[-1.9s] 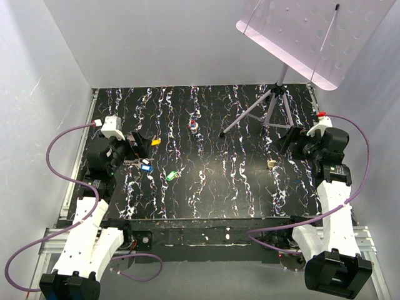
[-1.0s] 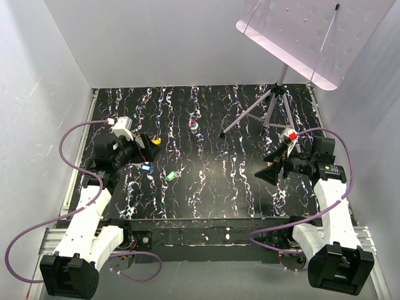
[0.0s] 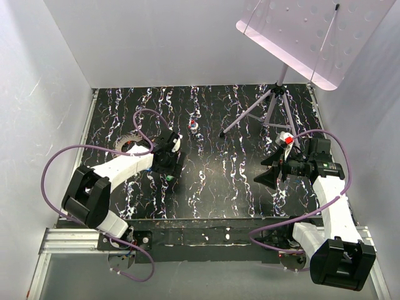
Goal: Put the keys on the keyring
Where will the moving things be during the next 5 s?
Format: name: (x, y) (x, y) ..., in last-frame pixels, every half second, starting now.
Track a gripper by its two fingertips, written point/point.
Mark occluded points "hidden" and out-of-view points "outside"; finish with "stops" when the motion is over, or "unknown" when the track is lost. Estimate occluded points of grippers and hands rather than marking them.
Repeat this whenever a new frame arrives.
robot's left gripper: (163, 173)/(177, 176) (172, 171)/(176, 171) (171, 174)/(176, 174) (171, 174)/(177, 175) (167, 175)/(173, 176) (154, 163)/(163, 161) (130, 154)/(152, 150) (112, 151)/(136, 145) (108, 151)/(132, 145) stops
robot's right gripper: (254, 178)/(260, 163) (253, 178)/(260, 163) (253, 178)/(260, 163) (253, 179)/(259, 163) (251, 182)/(256, 166) (237, 196)/(237, 179) (204, 200)/(204, 184) (180, 200)/(182, 187) (169, 195)/(172, 184) (173, 184)/(177, 175) (174, 180)/(177, 173)

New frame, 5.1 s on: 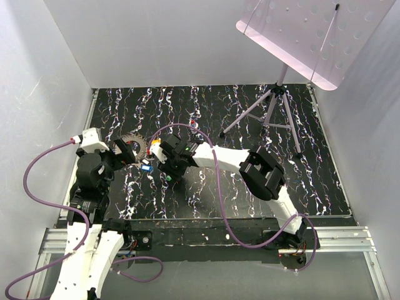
key with green tag: (171, 176) (171, 174) (170, 174) (170, 174) (170, 174) (170, 174) (169, 174) (169, 173) (168, 172) (172, 173) (187, 177)
robot's right gripper: (174, 179)/(177, 172) (176, 176)/(178, 172) (177, 174)/(177, 173) (177, 174)/(177, 174) (172, 172)/(175, 167) (172, 173)/(175, 168) (173, 175)/(176, 170) (174, 173)/(175, 171) (175, 170)/(175, 170) (176, 171)/(176, 171) (179, 172)/(179, 172)

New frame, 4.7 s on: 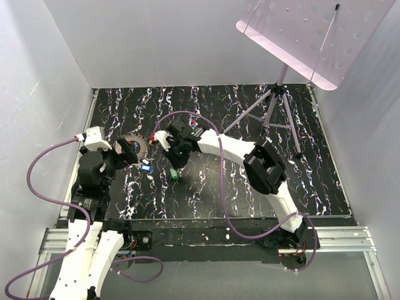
key with green tag: (174, 173) (198, 180) (214, 185) (222, 186) stops
robot's left gripper: (109, 150)/(133, 144) (117, 148)/(140, 145) (159, 154)/(173, 158) (181, 164)/(193, 174) (180, 163)/(192, 173) (175, 163)/(187, 174) (178, 164)/(191, 174) (182, 166)/(193, 178) stops
robot's right gripper: (175, 169)/(175, 169) (194, 176)/(194, 176) (219, 184)/(219, 184) (223, 181)/(223, 181) stops

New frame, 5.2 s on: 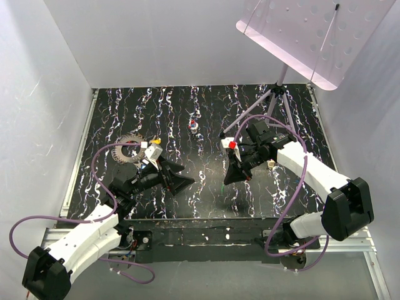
robot's left gripper: (185, 168)/(194, 180) (187, 167)/(196, 180) (190, 171)/(199, 183) (191, 172)/(199, 184) (192, 172)/(200, 184) (192, 171)/(201, 184) (189, 167)/(200, 181) (195, 169)/(203, 183) (208, 178)/(212, 187) (216, 182)/(219, 189) (220, 183)/(221, 188)

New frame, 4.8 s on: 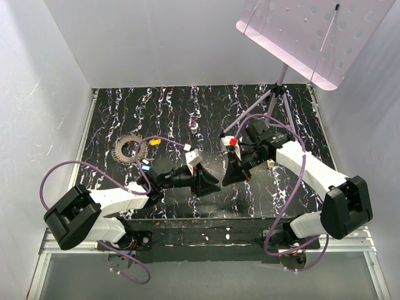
key with green tag: (221, 188) (221, 188) (221, 188) (220, 188) (218, 188) (216, 189) (212, 191) (215, 192) stops
robot's left gripper: (219, 182)/(221, 188) (220, 183)/(222, 187) (221, 185)/(221, 185) (220, 183)/(220, 184) (218, 184)/(218, 185) (217, 186)/(217, 187) (211, 187)/(211, 188) (215, 191)/(215, 192) stops
robot's right gripper: (222, 184)/(222, 184) (222, 184)/(222, 184) (222, 184)/(222, 184) (223, 186)/(221, 183) (223, 185)/(221, 181) (226, 184)/(225, 180) (233, 178)/(232, 174) (231, 185)/(229, 181) (227, 187)/(225, 182) (221, 189)/(218, 183) (217, 190)/(216, 187)

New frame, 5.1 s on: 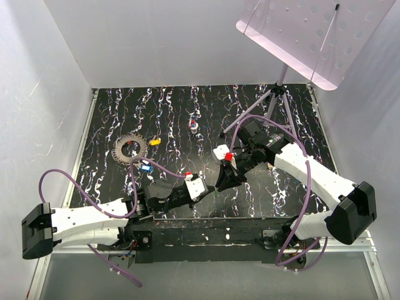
key with green tag: (215, 193) (215, 193) (214, 192) (212, 184) (219, 179) (221, 181) (221, 179) (238, 184) (248, 185) (243, 180) (243, 179)
robot's left gripper: (215, 187)/(215, 189) (214, 187)/(215, 189) (212, 186)/(214, 190) (191, 178)/(199, 197) (182, 175)/(191, 196) (181, 177)/(189, 198) stops
robot's right gripper: (217, 191)/(216, 188) (215, 189)/(215, 189) (214, 189)/(214, 189) (211, 183)/(211, 183) (221, 174)/(221, 174) (221, 177)/(221, 177) (222, 176)/(222, 176) (244, 179)/(244, 179) (244, 180)/(244, 180) (239, 173)/(239, 173) (238, 172)/(238, 172)

